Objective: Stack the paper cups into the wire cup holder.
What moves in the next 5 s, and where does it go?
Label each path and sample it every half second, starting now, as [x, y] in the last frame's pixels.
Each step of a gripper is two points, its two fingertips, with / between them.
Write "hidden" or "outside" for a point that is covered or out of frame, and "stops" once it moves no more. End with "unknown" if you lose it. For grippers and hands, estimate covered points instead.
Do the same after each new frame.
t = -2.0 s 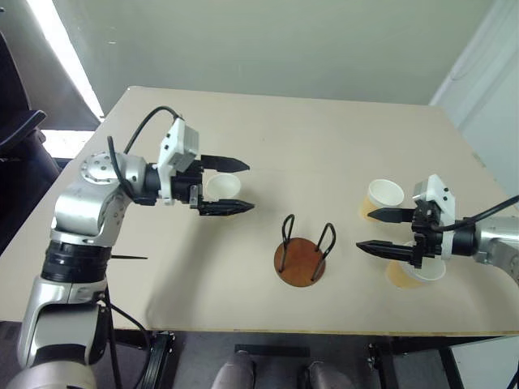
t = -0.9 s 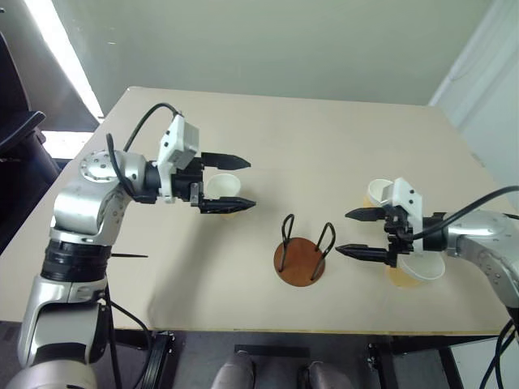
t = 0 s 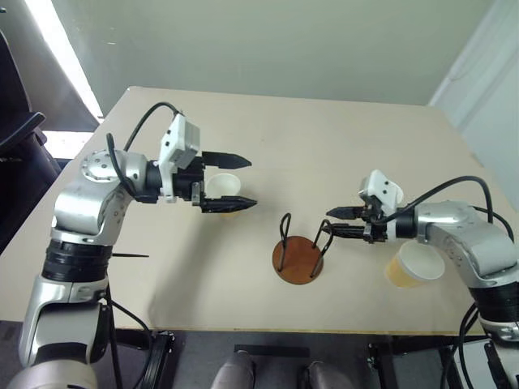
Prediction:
wire cup holder with wooden base: [301, 250] [298, 245] [300, 234] [306, 231] [310, 229] stops
yellow and white paper cup: [381, 201] [381, 201] [381, 201] [381, 201] [381, 201] [381, 201] [382, 201] [383, 201] [380, 193] [363, 181] [332, 185]
left gripper: [252, 165]/[258, 202] [252, 164]/[258, 201] [250, 167]/[255, 206] [247, 174]/[251, 212] [247, 174]/[251, 212] [248, 173]/[252, 211] stops
right gripper: [325, 213]/[321, 229] [315, 215]/[314, 221] [317, 207]/[316, 211] [327, 205]/[325, 211] [342, 196]/[335, 212] [369, 185]/[356, 213] [390, 188]/[378, 214] [386, 199]/[380, 217] [381, 197]/[376, 204] [363, 192]/[359, 197] [335, 201]/[332, 206]

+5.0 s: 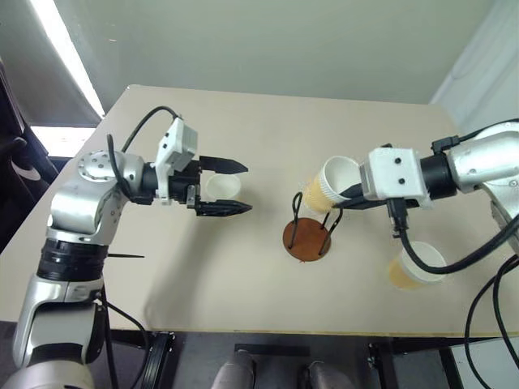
yellow and white paper cup: [332, 185] [329, 202] [316, 226] stops
yellow and white paper cup: [415, 265] [415, 265] [415, 265] [415, 265] [415, 265] [415, 265] [415, 265] [405, 257] [390, 173] [338, 184] [332, 193]
right gripper: [335, 201]/[332, 206] [333, 216]/[331, 222] [308, 185]/[313, 224] [360, 208]/[361, 247] [400, 252]/[401, 288] [420, 256]/[421, 289] [414, 257]/[416, 284] [404, 267]/[402, 272] [392, 190]/[390, 196] [341, 200]/[337, 207] [336, 210]/[337, 216]

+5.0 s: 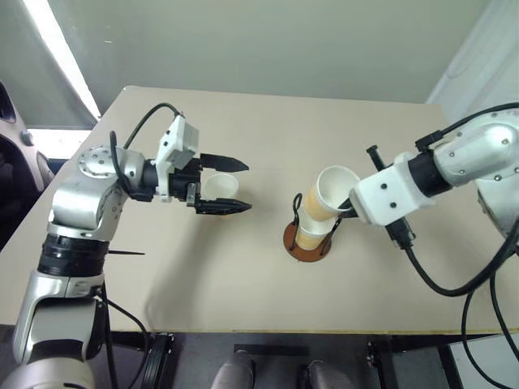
yellow and white paper cup: [332, 193] [328, 209] [319, 222] stops
yellow and white paper cup: [224, 195] [224, 195] [224, 195] [224, 195] [224, 195] [224, 195] [227, 193] [234, 186] [256, 153] [290, 169] [310, 181]
left gripper: [249, 169]/[252, 207] [248, 169]/[251, 207] [243, 167]/[247, 205] [229, 158]/[235, 198] [237, 165]/[237, 204] [233, 178]/[231, 214] [235, 190]/[234, 216] [239, 200]/[242, 203] [259, 174]/[264, 178] [291, 190]/[296, 194] [307, 201]/[310, 207]
right gripper: [336, 210]/[337, 216] [333, 224]/[335, 230] [308, 194]/[320, 228] [325, 150]/[322, 187] [333, 165]/[331, 201] [339, 167]/[338, 203] [343, 169]/[342, 204] [349, 173]/[347, 207] [371, 199]/[372, 229] [375, 194]/[375, 226] [373, 194]/[372, 226]

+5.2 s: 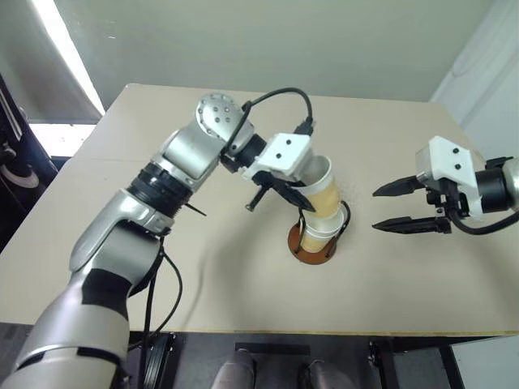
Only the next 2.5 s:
yellow and white paper cup: [318, 186] [325, 191] [320, 196] [320, 202] [322, 209] [324, 216]
left gripper: [314, 205]/[316, 211] [320, 208]/[322, 215] [315, 213]/[316, 219] [313, 196]/[310, 213] [313, 174]/[305, 204] [312, 152]/[301, 195]
right gripper: [372, 194]/[371, 226] [372, 194]/[371, 225] [372, 195]/[371, 227] [376, 195]/[375, 226] [382, 194]/[379, 224] [387, 194]/[383, 222]

